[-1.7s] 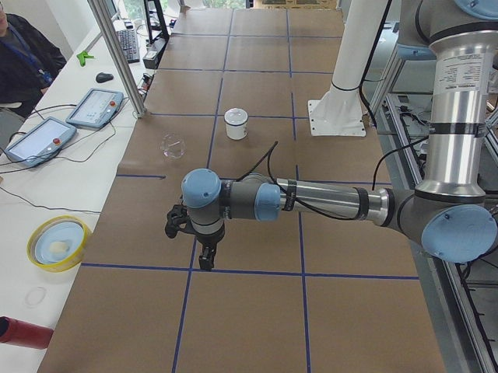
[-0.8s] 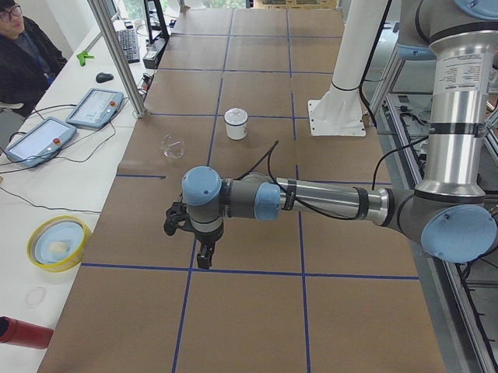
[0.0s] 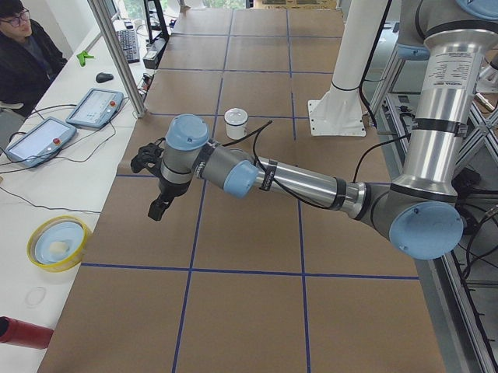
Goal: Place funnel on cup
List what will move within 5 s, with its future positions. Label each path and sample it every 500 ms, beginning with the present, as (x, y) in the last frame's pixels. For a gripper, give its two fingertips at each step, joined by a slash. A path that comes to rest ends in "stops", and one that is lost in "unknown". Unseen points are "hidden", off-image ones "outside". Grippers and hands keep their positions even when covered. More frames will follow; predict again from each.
robot's left gripper: (158, 218)/(176, 196) (174, 172)/(188, 152) (201, 130)/(205, 112) (223, 109)/(222, 95) (231, 113)/(229, 100) (234, 115)/(232, 103) (237, 117)/(235, 105) (238, 117)/(235, 106) (237, 115)/(236, 110) (236, 108)/(235, 103) (241, 110)/(241, 105)

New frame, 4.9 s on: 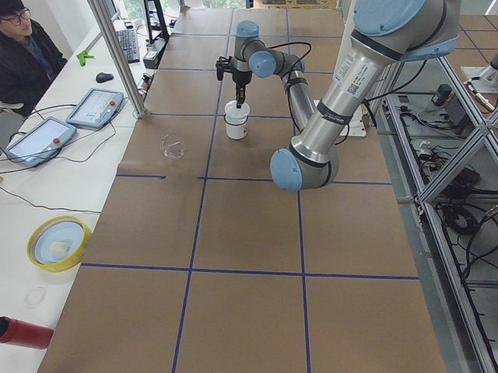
white round lid: (237, 109) (246, 125) (254, 141) (255, 145) (256, 147) (256, 148) (256, 149) (256, 149) hidden hidden hidden
robot's left gripper: (239, 109)/(239, 103) (250, 123)/(250, 117) (256, 141)/(257, 136) (257, 145)/(257, 140) (257, 147)/(258, 141) (257, 147)/(257, 141) (241, 132)/(242, 118) (217, 117)/(212, 99) (199, 129)/(189, 112) (182, 144)/(172, 130) (174, 146)/(166, 136)

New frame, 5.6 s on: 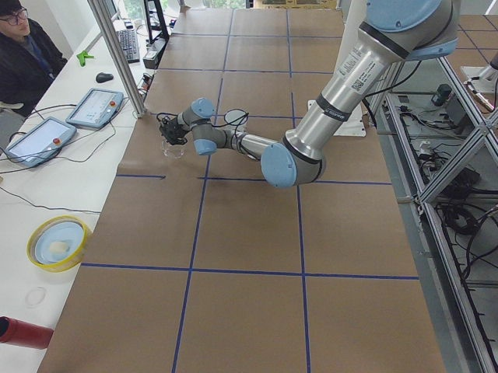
clear funnel: (173, 146) (176, 132) (179, 117) (182, 103) (203, 86) (217, 92) (228, 105) (236, 114) (237, 115) stops
robot's left gripper: (169, 141)/(164, 135) (166, 138)/(165, 137) (164, 123)/(163, 123) (176, 92)/(176, 91) (198, 73)/(197, 73) (221, 83)/(221, 83) (230, 96)/(230, 95) (232, 106)/(232, 106) (236, 107)/(236, 107) (235, 106)/(234, 106) (232, 108)/(231, 108)

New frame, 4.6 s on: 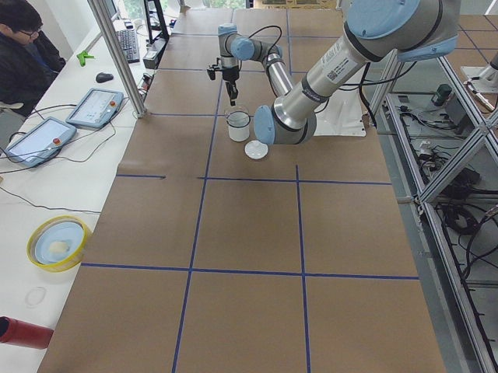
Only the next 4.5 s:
robot's left gripper: (233, 106)/(233, 106) (232, 109)/(232, 109) (233, 111)/(232, 110) (231, 104)/(229, 95) (203, 111)/(208, 98) (172, 174)/(187, 156) (200, 246)/(210, 220) (217, 267)/(224, 240) stops

